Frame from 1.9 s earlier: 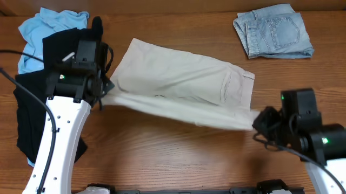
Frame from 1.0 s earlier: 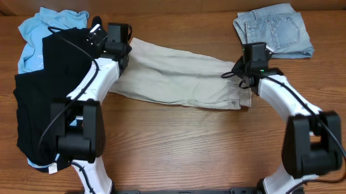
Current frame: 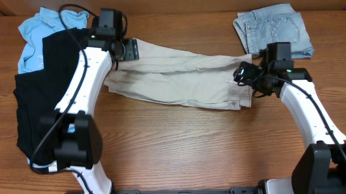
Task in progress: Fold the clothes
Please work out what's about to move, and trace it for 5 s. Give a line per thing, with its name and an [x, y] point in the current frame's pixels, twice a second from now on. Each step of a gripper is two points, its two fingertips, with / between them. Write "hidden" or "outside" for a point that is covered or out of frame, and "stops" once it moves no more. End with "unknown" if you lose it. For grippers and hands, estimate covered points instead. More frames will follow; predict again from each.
beige shorts: [178, 77] [178, 77] [179, 76] [181, 74] [182, 74] [182, 75] [182, 77] [186, 78] [190, 78] [183, 82] [167, 88]
robot's left gripper: [114, 54]/[134, 51] [131, 74]/[131, 74] [137, 58]/[137, 58] [141, 31]/[146, 31] [129, 51]/[148, 51] [117, 50]/[138, 49] [116, 50]/[140, 49] [144, 66]/[144, 66] [150, 81]/[150, 81] [142, 92]/[142, 92] [128, 102]/[132, 101]
robot's right gripper: [233, 74]/[254, 83] [226, 78]/[246, 86] [225, 80]/[245, 87] [225, 80]/[245, 87] [237, 83]/[255, 90] [228, 86]/[232, 87] [231, 106]/[236, 108] [227, 82]/[241, 88] [227, 80]/[242, 85] [227, 80]/[244, 86] [227, 77]/[246, 83]

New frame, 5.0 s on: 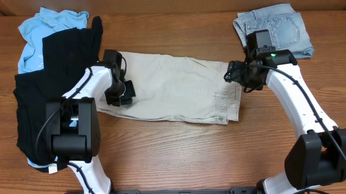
beige shorts: [167, 88] [167, 88] [167, 88] [167, 88] [171, 88] [181, 89] [192, 90] [194, 90] [192, 90] [184, 88] [173, 87]
robot's left gripper: [128, 102]/[131, 101] [121, 84]/[138, 81] [119, 74]/[139, 72] [119, 73]/[140, 71] [119, 73]/[140, 71] [119, 75]/[139, 73] [132, 76]/[134, 76] [142, 90]/[142, 90] [152, 89]/[152, 89] stops
robot's right gripper: [227, 77]/[246, 82] [235, 88]/[251, 95] [228, 96]/[242, 103] [225, 94]/[239, 101] [211, 93]/[219, 96] [221, 97]/[221, 97] [258, 93]/[259, 93] [265, 95]/[266, 95] [249, 85]/[250, 85] [217, 68]/[218, 68] [176, 69]/[176, 69]

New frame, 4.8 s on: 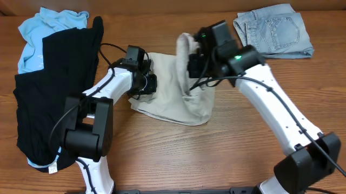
beige shorts: [176, 86] [169, 88] [165, 88] [158, 87] [156, 86] [156, 86] [156, 86] [157, 86] [165, 89] stops
robot's left gripper: [154, 88]/[154, 88] [154, 88]/[154, 88] [137, 93]/[147, 92] [106, 50]/[121, 46] [110, 51]/[127, 48] [120, 51]/[138, 50] [120, 51]/[138, 49] [120, 52]/[138, 50] [119, 52]/[138, 50] [119, 51]/[139, 50] [116, 47]/[142, 46]
robot's right gripper: [189, 68]/[190, 68] [159, 69]/[160, 69] [157, 69]/[158, 69] [138, 73]/[147, 72] [155, 84]/[179, 81] [184, 106]/[200, 103] [187, 110]/[189, 109] [190, 109]/[190, 109] [218, 108]/[224, 109] [242, 73]/[255, 81] [179, 91]/[199, 86]

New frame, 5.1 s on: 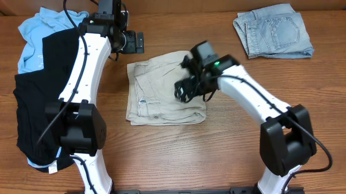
beige shorts: [167, 90] [170, 91] [207, 92] [216, 92] [213, 91] [207, 80] [217, 49] [255, 11] [258, 10] [266, 22] [272, 32]
robot's right gripper: [176, 99]/[196, 91] [194, 110]/[216, 107] [240, 90]/[261, 100] [240, 83]/[259, 97] [227, 103]/[244, 116] [220, 101]/[221, 102] [230, 38]/[231, 39] outside outside [275, 35]/[289, 48] [282, 37]/[302, 46]

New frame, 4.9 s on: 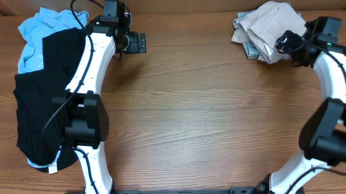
robot's right gripper: [277, 41]/[295, 52] [285, 13]/[309, 19] [260, 27]/[282, 32] [270, 14]/[295, 20] outside outside [295, 29]/[340, 27] [256, 97]/[289, 93] [250, 107]/[281, 102] [244, 111]/[272, 108] [244, 111]/[272, 108]

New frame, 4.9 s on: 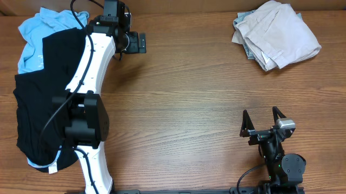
robot's left gripper: [120, 47]/[144, 45] [118, 46]/[142, 44] [95, 6]/[127, 4] [73, 54]/[106, 52] [74, 106]/[105, 101] [77, 116]/[106, 111] stops

